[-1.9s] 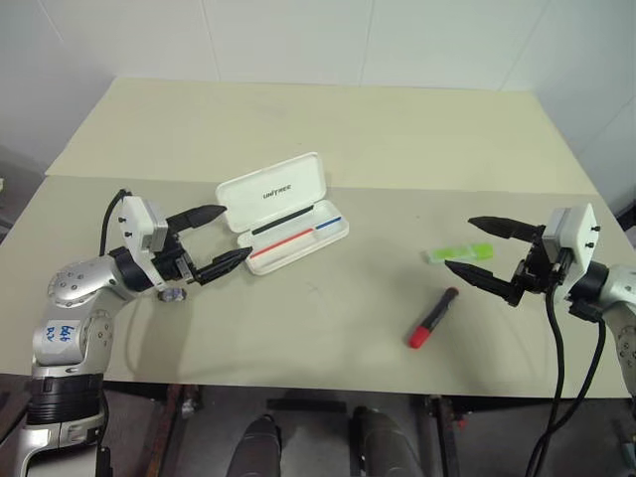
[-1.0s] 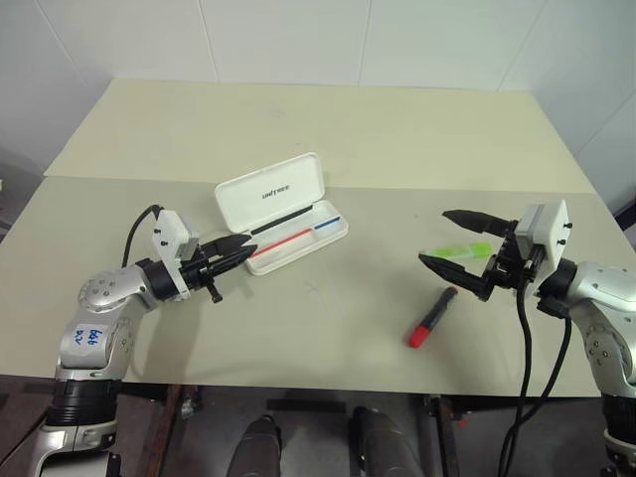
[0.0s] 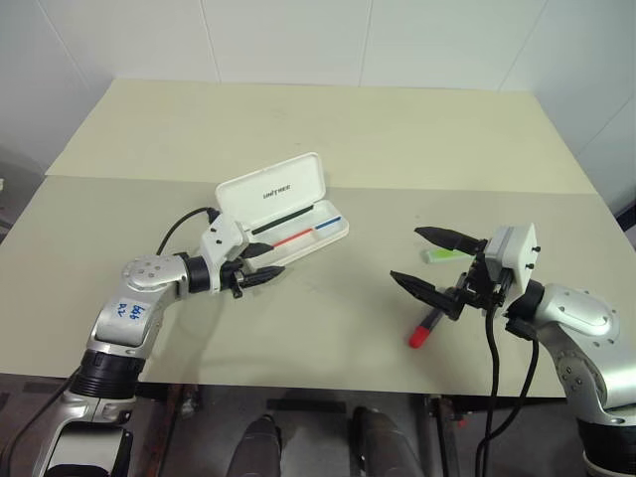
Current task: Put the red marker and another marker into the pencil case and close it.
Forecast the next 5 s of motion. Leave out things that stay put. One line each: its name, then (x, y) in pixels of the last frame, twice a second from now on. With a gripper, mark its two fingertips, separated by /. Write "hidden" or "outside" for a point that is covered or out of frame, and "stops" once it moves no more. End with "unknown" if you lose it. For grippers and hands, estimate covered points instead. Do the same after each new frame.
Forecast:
white pencil case: (282, 213) (273, 204) (281, 213) (304, 218) (324, 236) (329, 262) stops
left gripper: (274, 247)/(285, 268) (268, 258)/(278, 278) (278, 255)/(286, 273) (288, 265)/(293, 278) (291, 286)/(293, 295) (295, 306)/(297, 315) (301, 304)/(303, 313) (302, 281)/(302, 313) (302, 258)/(300, 313) (303, 259)/(299, 315) (301, 261)/(295, 317)
right gripper: (414, 230)/(390, 272) (412, 225)/(387, 267) (407, 223)/(384, 268) (407, 218)/(383, 265) (408, 219)/(385, 265) (416, 251)/(397, 300) (413, 259)/(397, 311) (411, 267)/(389, 309) (408, 274)/(381, 306) (428, 289)/(394, 307) (435, 295)/(400, 306)

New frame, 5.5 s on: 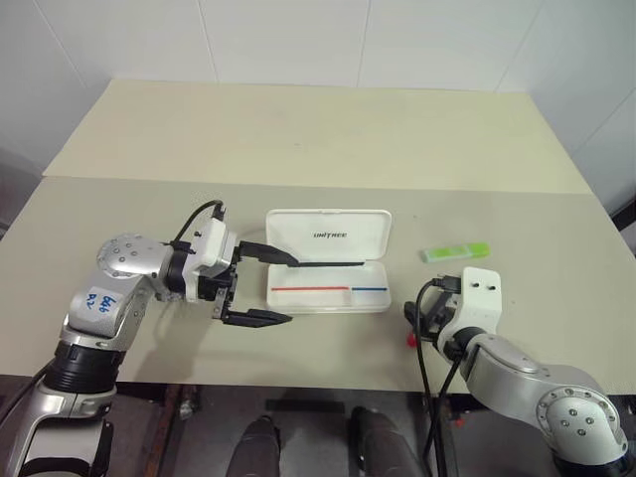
black marker with red cap: (433, 318) (436, 319) (444, 271) (378, 274) (331, 274) (323, 279) (318, 281) stops
left gripper: (299, 263)/(292, 319) (298, 259)/(293, 317) (273, 242)/(277, 296) (248, 245)/(255, 298) (243, 249)/(250, 302) (249, 247)/(255, 301) (254, 245)/(260, 300) (258, 247)/(264, 300) (264, 241)/(270, 295) (258, 240)/(266, 294) (255, 240)/(264, 293)
right gripper: (443, 301)/(406, 305) (444, 308)/(423, 312) (448, 257)/(432, 265) (374, 261)/(366, 275) (319, 257)/(318, 278) (307, 247)/(309, 280) (308, 229)/(307, 272) (384, 224)/(381, 279) (437, 215)/(435, 258) (450, 231)/(450, 270) (470, 225)/(466, 262)

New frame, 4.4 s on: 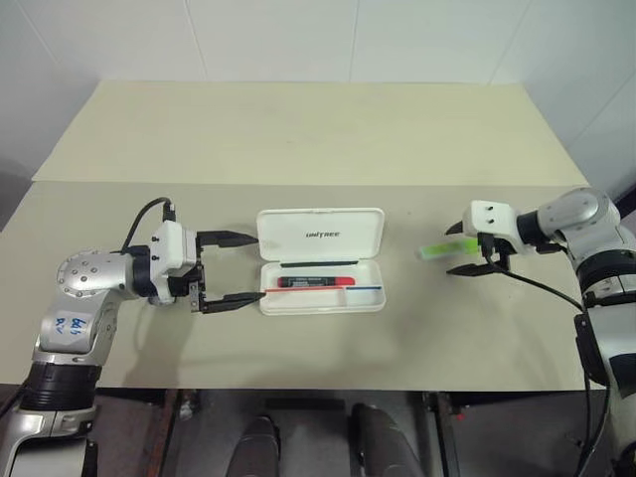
green highlighter: (449, 248) (452, 249) (448, 251) (443, 252) (438, 255) (407, 262) (360, 279) (326, 287) (314, 289) (310, 297) (311, 299)
left gripper: (258, 241)/(266, 294) (254, 240)/(263, 293) (256, 240)/(265, 294) (258, 240)/(267, 294) (261, 241)/(270, 295) (262, 242)/(269, 297) (249, 249)/(253, 303) (238, 254)/(241, 307) (234, 254)/(238, 307) stops
right gripper: (445, 234)/(446, 272) (471, 223)/(466, 261) (468, 233)/(464, 263) (465, 243)/(462, 265) (459, 252)/(458, 269) (426, 259)/(427, 279) (382, 273)/(382, 293) (348, 279)/(347, 298) (335, 279)/(335, 298) (332, 283)/(333, 303) (330, 269)/(329, 299)

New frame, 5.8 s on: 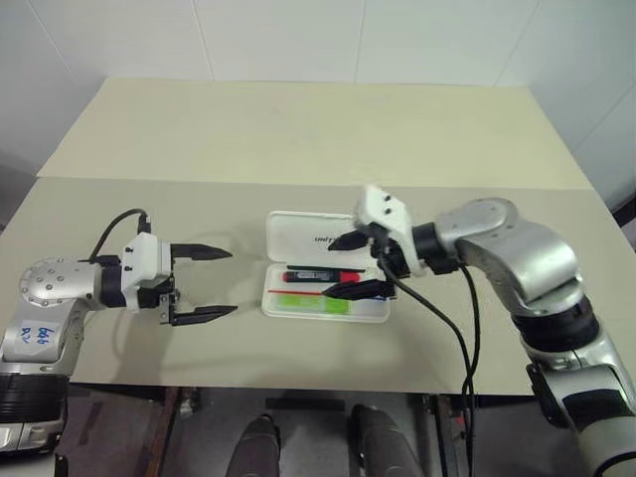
small eraser in purple sleeve: (165, 296) (167, 295) (169, 294) (167, 295) (171, 294) (190, 286) (222, 277) (283, 281) (329, 278) (360, 286) (382, 294)
left gripper: (233, 254)/(237, 307) (175, 258)/(191, 305) (146, 264)/(163, 305) (159, 269)/(169, 304) (164, 285)/(169, 299) (183, 282)/(185, 291) (215, 272)/(216, 282) (275, 275)/(276, 286) (321, 272)/(322, 283) (352, 280)/(353, 290) (374, 286)/(375, 296)
right gripper: (327, 248)/(322, 292) (371, 235)/(364, 286) (388, 214)/(373, 264) (393, 217)/(375, 267) (395, 215)/(376, 265) (393, 217)/(374, 267) (395, 231)/(376, 279) (417, 253)/(396, 300) (429, 257)/(402, 303) (432, 255)/(403, 300) (432, 252)/(402, 296)

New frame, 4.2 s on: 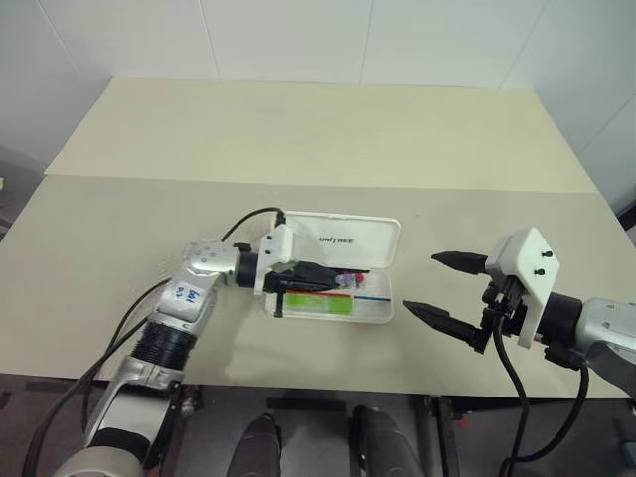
small eraser in purple sleeve: (347, 281) (369, 290) (382, 296) (382, 305) (374, 305) stops
left gripper: (339, 275)/(340, 286) (362, 282)/(363, 293) (373, 288)/(374, 298) (373, 297)/(374, 308) (375, 292)/(374, 314) (348, 259)/(347, 302) (285, 219)/(292, 269) (248, 214)/(253, 237) (254, 212)/(254, 217) (278, 208)/(278, 213) (286, 224)/(286, 228)
right gripper: (431, 256)/(403, 302) (432, 254)/(403, 298) (430, 252)/(400, 297) (431, 249)/(400, 294) (431, 248)/(399, 292) (426, 240)/(395, 284) (422, 239)/(394, 285) (420, 238)/(397, 284) (422, 233)/(402, 282) stops

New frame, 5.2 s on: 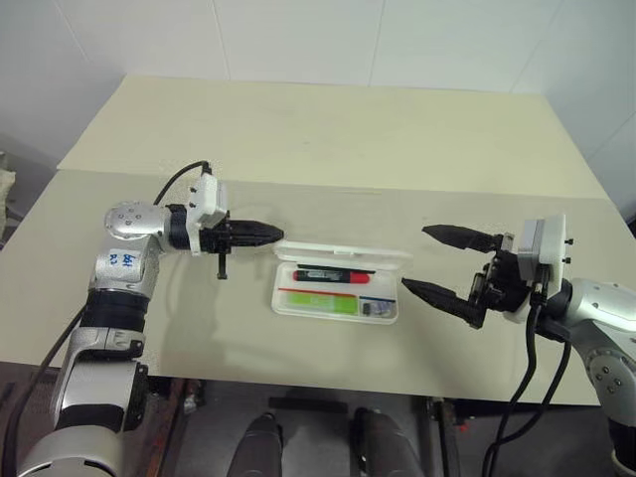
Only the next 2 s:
white pencil case: (339, 281) (335, 291) stops
left gripper: (283, 233)/(283, 236) (309, 271)/(309, 275) (312, 285)/(311, 289) (328, 289)/(327, 293) (271, 232)/(274, 251)
right gripper: (421, 229)/(401, 279) (419, 228)/(397, 277) stops

